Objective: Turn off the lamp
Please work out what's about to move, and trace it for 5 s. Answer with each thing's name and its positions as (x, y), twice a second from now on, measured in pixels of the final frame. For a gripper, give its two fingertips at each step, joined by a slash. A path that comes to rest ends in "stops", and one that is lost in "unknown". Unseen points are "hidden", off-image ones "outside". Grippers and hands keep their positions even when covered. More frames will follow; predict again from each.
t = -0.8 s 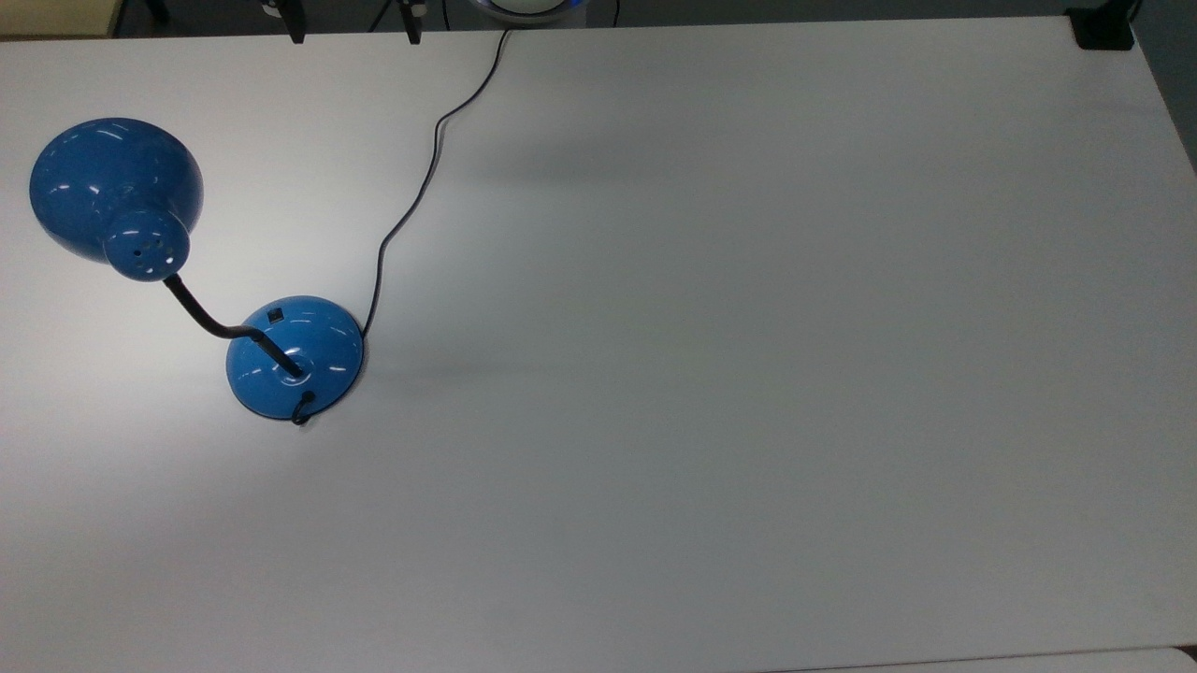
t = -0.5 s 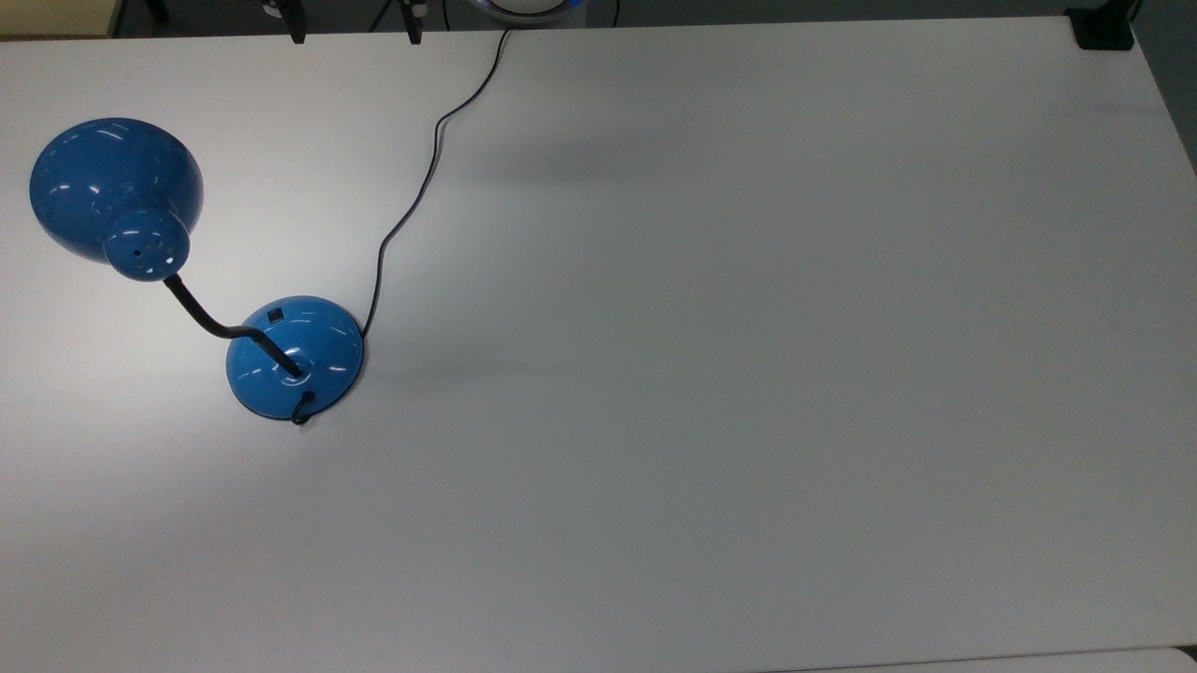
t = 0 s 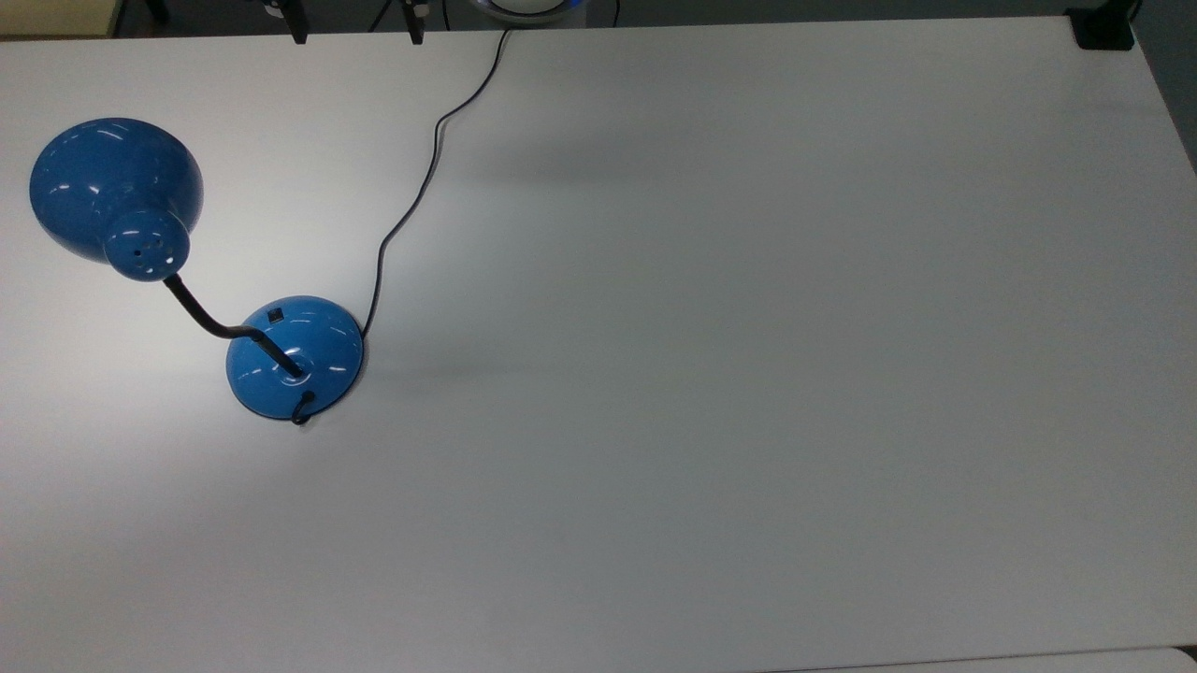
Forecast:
gripper: (306, 38)/(412, 38) (281, 44)/(386, 21) (208, 86)/(300, 63) (232, 182)/(250, 179) (236, 254)/(237, 253) (241, 290)/(242, 290) (270, 310)/(271, 310) (270, 316)/(271, 316) (277, 305)/(278, 305) (297, 249)/(297, 249) (274, 123)/(314, 111)

